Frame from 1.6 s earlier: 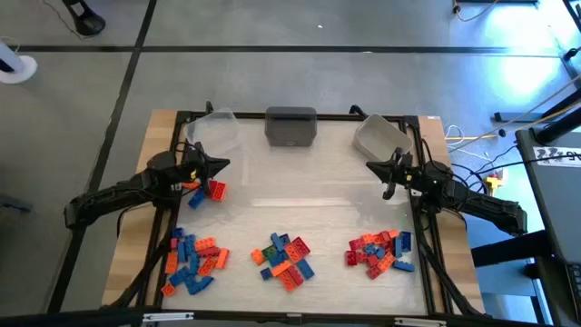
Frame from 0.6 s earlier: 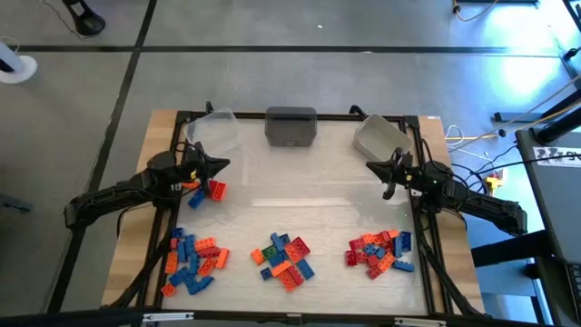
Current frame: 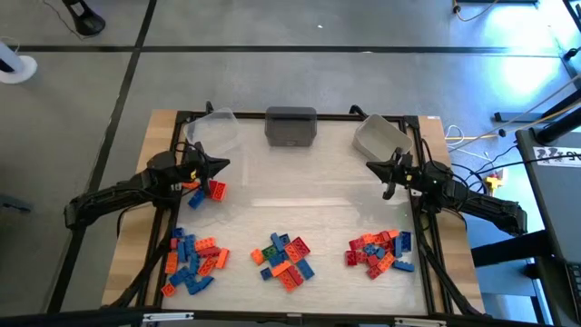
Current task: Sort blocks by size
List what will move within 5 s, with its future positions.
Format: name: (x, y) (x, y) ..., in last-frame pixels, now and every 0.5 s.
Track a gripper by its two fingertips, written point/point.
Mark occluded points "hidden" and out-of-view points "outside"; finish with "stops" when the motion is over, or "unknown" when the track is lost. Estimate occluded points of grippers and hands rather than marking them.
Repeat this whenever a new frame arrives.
robot's left gripper: (230, 162)/(230, 163) (230, 162)/(230, 163) (230, 162)/(230, 163) (230, 162)/(230, 163) (229, 159)/(229, 159) (226, 159)/(226, 159) (245, 175)/(245, 175) (267, 206)/(267, 206) (277, 224)/(277, 224) (277, 222)/(276, 227) (263, 227)/(258, 243)
robot's right gripper: (365, 165)/(366, 164) (365, 165)/(366, 164) (365, 165)/(366, 164) (365, 165)/(366, 164) (365, 165)/(366, 164) (369, 158)/(369, 158) (375, 155)/(375, 155) (374, 165)/(374, 165) (359, 170)/(359, 170) (344, 167)/(344, 167) (343, 168)/(343, 167)

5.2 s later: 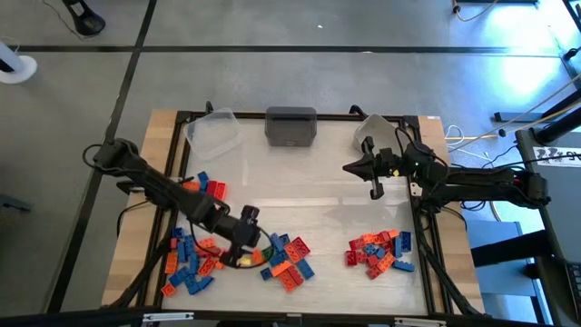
small orange block: (258, 257) (258, 257) (258, 257) hidden hidden (259, 180) (242, 129) hidden hidden (215, 132) hidden
robot's left gripper: (259, 236)/(253, 251) (261, 248)/(254, 262) (260, 248)/(252, 260) (261, 249)/(256, 258) (260, 236)/(257, 244) (254, 167)/(256, 176) (233, 122)/(238, 129) (214, 109)/(220, 113) (213, 119)/(220, 123) (212, 119)/(221, 125) (226, 134)/(235, 142)

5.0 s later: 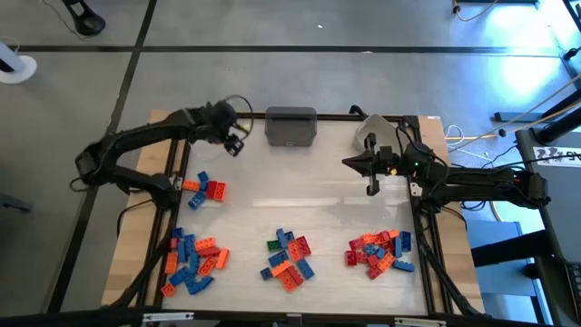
bright red block: (219, 191) (219, 191) (219, 191) (219, 191) (219, 191) (219, 191) hidden (253, 170) (261, 154) (269, 140) (274, 137)
robot's left gripper: (226, 134)/(235, 142) (227, 168)/(236, 176) (223, 187)/(233, 192) (222, 191)/(232, 197) (222, 192)/(232, 197) (223, 191)/(230, 195) (226, 191)/(226, 191) (240, 184)/(240, 184) (261, 155)/(261, 155) (276, 134)/(276, 134) (283, 126)/(283, 126)

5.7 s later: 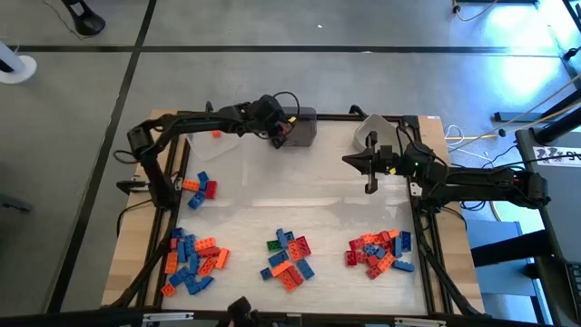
robot's left gripper: (277, 123)/(282, 130) (284, 166)/(286, 176) (249, 188)/(253, 198) (219, 185)/(225, 193) (211, 187)/(218, 193) (215, 187)/(222, 193) (232, 192)/(238, 199) (227, 186)/(234, 193) (227, 191)/(234, 196) stops

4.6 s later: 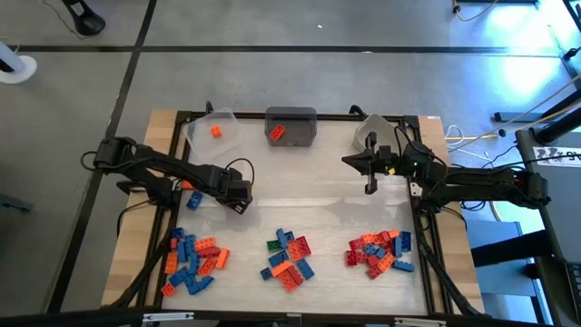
robot's left gripper: (227, 194)/(234, 199) (230, 195)/(234, 200) (256, 172)/(260, 177) (276, 129)/(281, 134) (274, 109)/(280, 115) (268, 109)/(278, 118) (241, 147)/(250, 158) (211, 182)/(222, 191) (200, 192)/(212, 201) (190, 194)/(201, 203) (192, 197)/(202, 207)

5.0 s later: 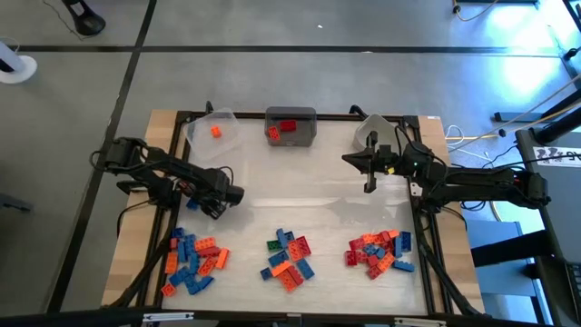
blue block: (194, 200) (200, 205) (204, 207) (205, 209) hidden hidden (279, 141) (285, 124) (292, 129) (300, 134) (301, 135)
robot's left gripper: (192, 197)/(202, 207) (200, 200)/(210, 210) (200, 199)/(209, 210) (202, 208)/(209, 217) (219, 207)/(223, 213) (258, 176)/(261, 182) (277, 137)/(280, 142) (282, 123)/(286, 127) (279, 117)/(286, 123) (270, 127)/(277, 137) (231, 165)/(239, 175)

